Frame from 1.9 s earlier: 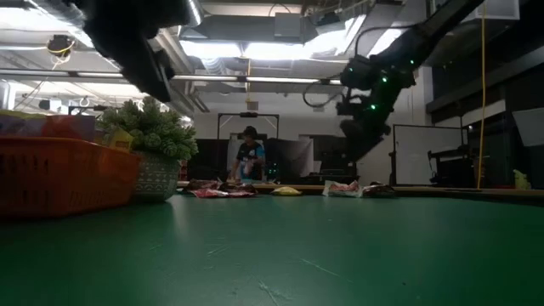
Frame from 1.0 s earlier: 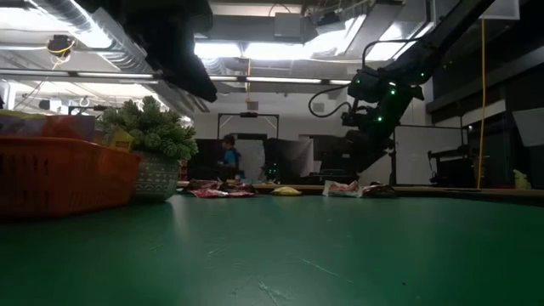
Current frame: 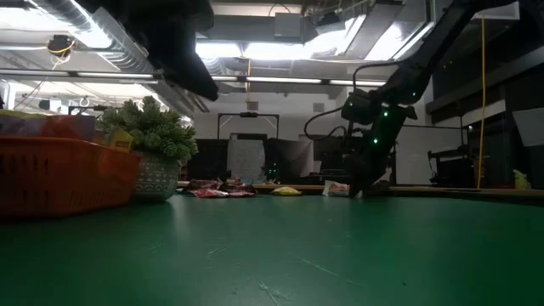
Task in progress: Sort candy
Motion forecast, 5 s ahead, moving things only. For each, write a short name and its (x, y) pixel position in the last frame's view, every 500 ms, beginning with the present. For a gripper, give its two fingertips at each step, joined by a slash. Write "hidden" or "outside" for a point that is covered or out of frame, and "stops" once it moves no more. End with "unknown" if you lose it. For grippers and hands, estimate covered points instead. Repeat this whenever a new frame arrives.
white and pink candy packet: (343, 189) (329, 179) (315, 169) (275, 151) (237, 101) (225, 90) (224, 91) (219, 85) (151, 64) (58, 48) hidden
robot's left gripper: (217, 97)/(216, 90) (217, 96)/(217, 90) (223, 93)/(224, 88) (231, 82)/(235, 77) (232, 81)/(234, 73) (224, 89)/(225, 81) (222, 87)/(222, 83) (222, 86)/(222, 83) (157, 50)/(154, 43) outside outside
robot's right gripper: (349, 196)/(358, 193) (352, 195)/(353, 194) (331, 177)/(331, 178) (297, 164)/(297, 164) (250, 109)/(250, 109) (246, 102)/(246, 102) (246, 102)/(246, 103) (245, 102)/(244, 107) (255, 120)/(256, 124) (262, 128)/(261, 131) (262, 128)/(261, 131)

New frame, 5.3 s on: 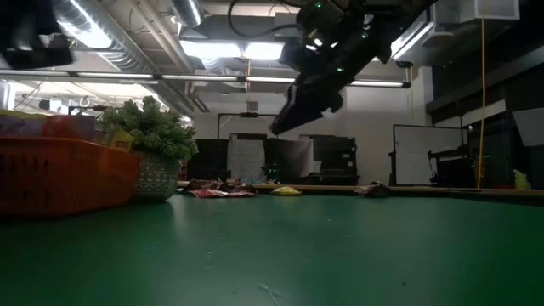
dark brown candy packet: (372, 190) (372, 190) (372, 190) (372, 190) (372, 190) (364, 189) (311, 160) (266, 121) (249, 101) (246, 96) (245, 95)
robot's left gripper: (0, 40)/outside (189, 81)/(184, 77) (217, 94)/(220, 94) (217, 96)/(220, 96) (217, 96)/(220, 96) (217, 96)/(220, 96) (221, 92)/(223, 92) (225, 90)/(223, 91) (235, 75)/(231, 78) stops
robot's right gripper: (272, 133)/(271, 131) (328, 149)/(327, 145) (351, 156)/(351, 154) (367, 187)/(362, 184) (371, 200)/(364, 197) (358, 198)/(357, 198) (307, 171)/(304, 171) (247, 113)/(245, 115) (233, 93)/(231, 97) (227, 78)/(225, 82) (230, 81)/(228, 85)

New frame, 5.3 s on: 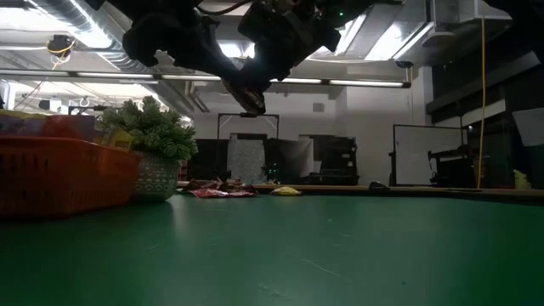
dark brown candy packet: (244, 94) (242, 99) (239, 93) (236, 81) hidden hidden hidden hidden hidden hidden hidden
robot's left gripper: (233, 76)/(231, 77) (231, 79)/(230, 79) (232, 72)/(231, 73) (228, 63)/(228, 63) outside outside outside (157, 57)/(154, 49) (182, 73)/(187, 69) (185, 75)/(191, 72) (186, 75)/(191, 72)
robot's right gripper: (231, 82)/(229, 86) (229, 89)/(226, 94) (232, 96)/(228, 103) (288, 95)/(277, 105) (294, 101)/(283, 111) (293, 100)/(282, 110) (293, 101)/(283, 111) (294, 120)/(288, 121) (288, 126)/(289, 126) (274, 164)/(279, 161) (282, 193)/(287, 190)

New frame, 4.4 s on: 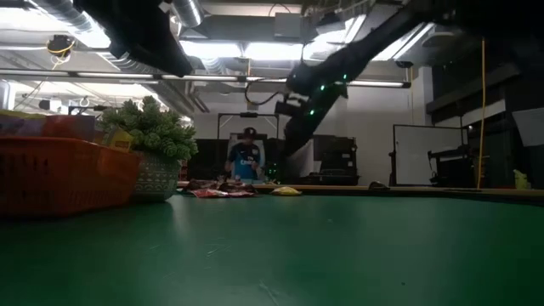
yellow candy packet: (286, 191) (286, 191) (286, 191) (286, 190) (281, 176) (238, 141) (186, 93) (134, 45) (92, 7) hidden hidden
robot's left gripper: (185, 75)/(191, 72) (185, 75)/(191, 72) (186, 75)/(191, 72) (186, 75)/(191, 72) (186, 75)/(190, 73) (184, 69)/(185, 70) (145, 47)/(144, 47) (137, 36)/(137, 34) (137, 36)/(137, 34) (137, 37)/(136, 34) (135, 36)/(132, 32)
robot's right gripper: (278, 158)/(281, 156) (282, 189)/(287, 186) (283, 195)/(287, 193) (283, 194)/(284, 193) (277, 177)/(278, 177) (236, 142)/(236, 143) (157, 83)/(157, 84) outside outside (86, 5)/(99, 16) (191, 77)/(191, 76)

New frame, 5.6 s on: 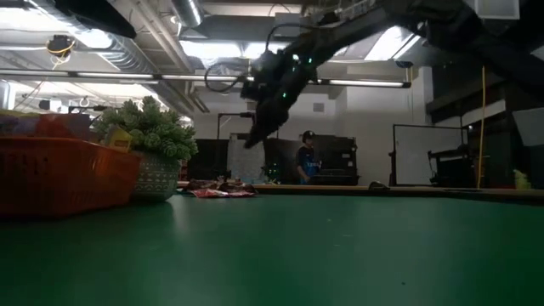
robot's left gripper: (135, 36)/(133, 32) (136, 36)/(133, 32) (136, 36)/(133, 32) (136, 36)/(133, 32) (159, 26)/(163, 25) (184, 71)/(189, 69) (186, 128)/(192, 127) (189, 159)/(195, 159) (193, 165)/(200, 165) (191, 174)/(199, 173) (193, 185)/(200, 185)
robot's right gripper: (245, 146)/(244, 146) (241, 177)/(240, 176) (226, 170)/(228, 170) (209, 166)/(215, 165) (220, 117)/(225, 118) (230, 79)/(234, 81) (228, 77)/(232, 80) (227, 76)/(231, 80) (233, 81)/(237, 85) (232, 79)/(235, 83) (228, 76)/(231, 80)

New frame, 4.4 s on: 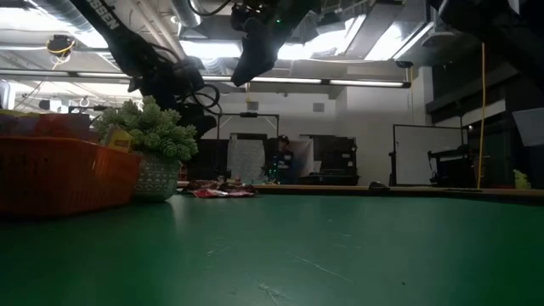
brown and orange candy bar: (201, 184) (201, 184) (201, 184) (201, 184) (184, 150) (138, 90) (70, 36) hidden hidden hidden hidden
robot's left gripper: (193, 167)/(200, 166) (192, 185)/(200, 185) (194, 185)/(199, 185) (199, 183)/(199, 183) (184, 147)/(184, 147) (134, 81)/(134, 81) (3, 8)/(3, 8) outside outside outside (82, 43)/(76, 22)
robot's right gripper: (233, 80)/(236, 84) (228, 76)/(231, 80) (229, 76)/(231, 81) (247, 81)/(248, 87) (264, 88)/(264, 93) (264, 89)/(263, 94) (264, 90)/(264, 95) (264, 90)/(263, 95) (264, 90)/(264, 95) (265, 90)/(264, 95) (272, 96)/(270, 99)

